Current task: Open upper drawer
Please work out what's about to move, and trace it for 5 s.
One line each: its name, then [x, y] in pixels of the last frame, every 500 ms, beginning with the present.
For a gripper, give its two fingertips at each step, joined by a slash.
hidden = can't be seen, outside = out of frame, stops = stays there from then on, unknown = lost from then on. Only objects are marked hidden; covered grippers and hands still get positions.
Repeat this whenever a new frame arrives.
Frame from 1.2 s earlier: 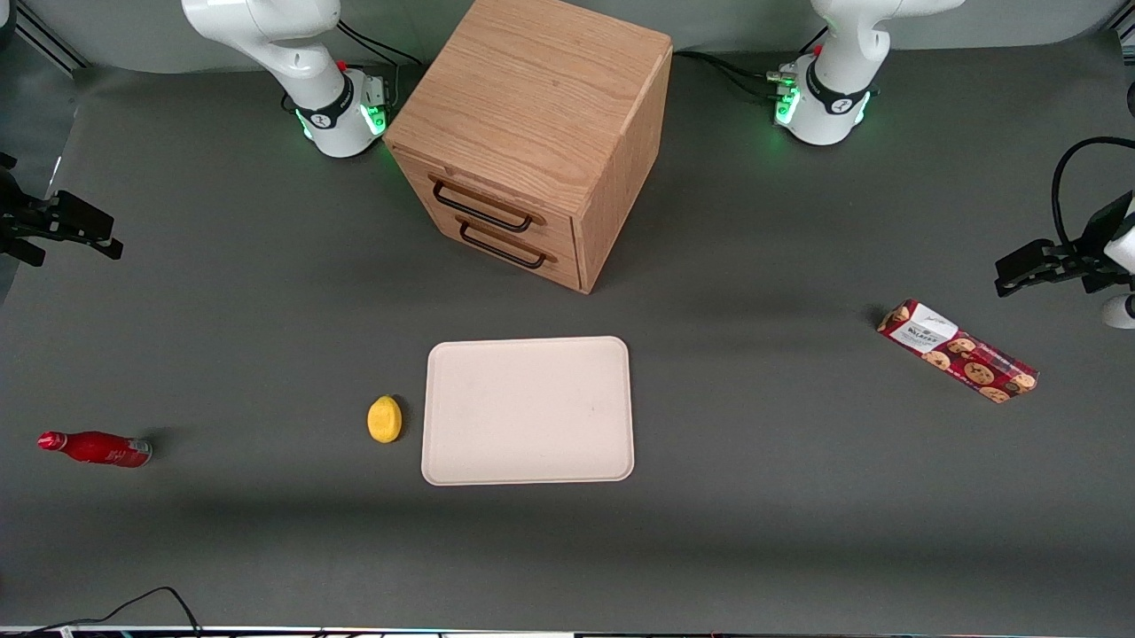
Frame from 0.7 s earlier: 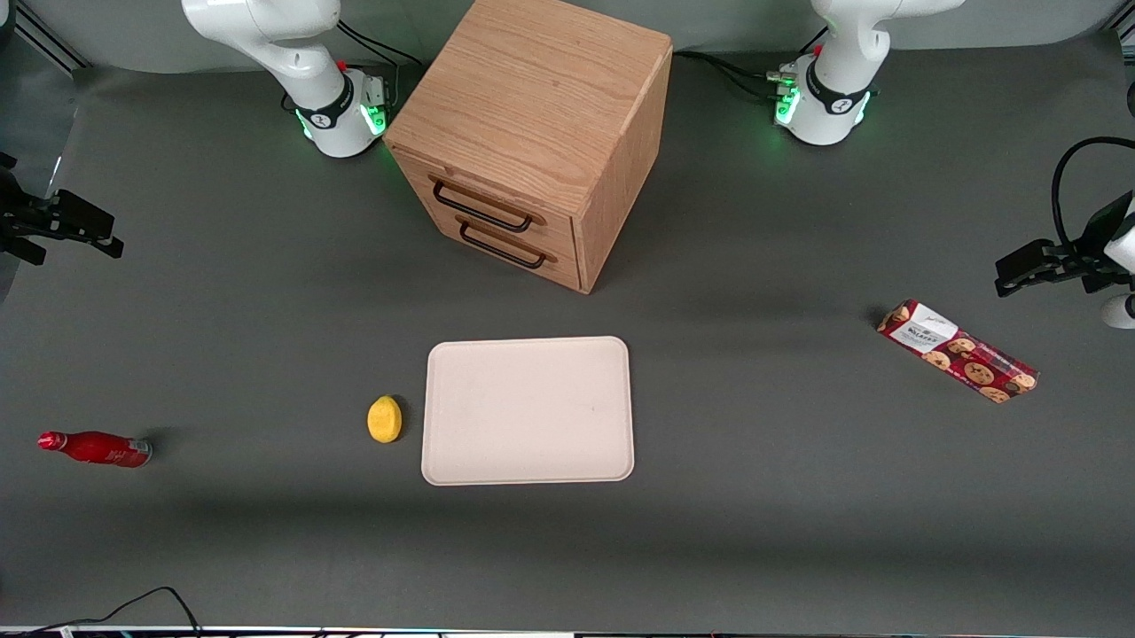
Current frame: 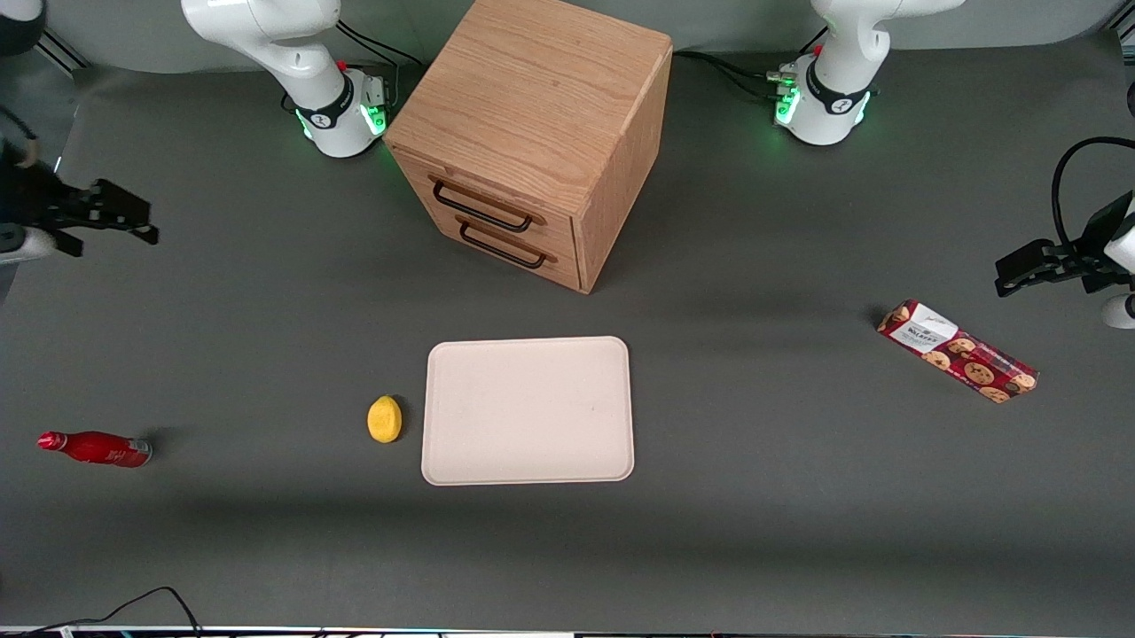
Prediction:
wooden upper drawer with black handle: [520, 136] [520, 136] [520, 136] [520, 136] [520, 136] [520, 136] [520, 136] [520, 136] [518, 141] [514, 148] [508, 159]
gripper: [90, 251]/[159, 239] [238, 219]/[297, 186] [333, 206]/[385, 164] [399, 236]/[441, 187] [427, 246]/[465, 200] [447, 241]/[481, 197] [448, 254]/[480, 211] [454, 250]/[484, 206] [454, 254]/[482, 210] [454, 263]/[482, 221] [448, 271]/[477, 229]

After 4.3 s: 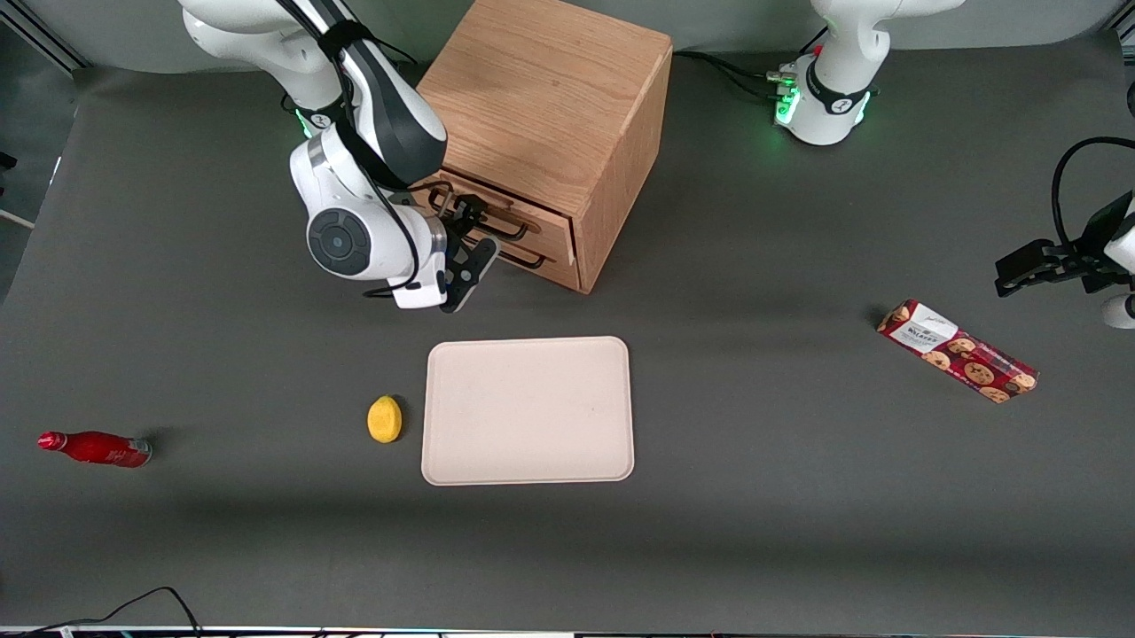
wooden upper drawer with black handle: [516, 144] [510, 155] [505, 166] [499, 178] [492, 192] [484, 207] [474, 228] [467, 244] [461, 254] stops
gripper: [454, 261]/[483, 218] [452, 267]/[481, 225] [442, 279]/[471, 237] [427, 296]/[457, 254] [417, 311]/[448, 269] [408, 326]/[438, 283] [389, 347]/[419, 303] [373, 363]/[402, 318] [363, 374]/[392, 329] [364, 380]/[392, 334] [331, 362]/[364, 308]

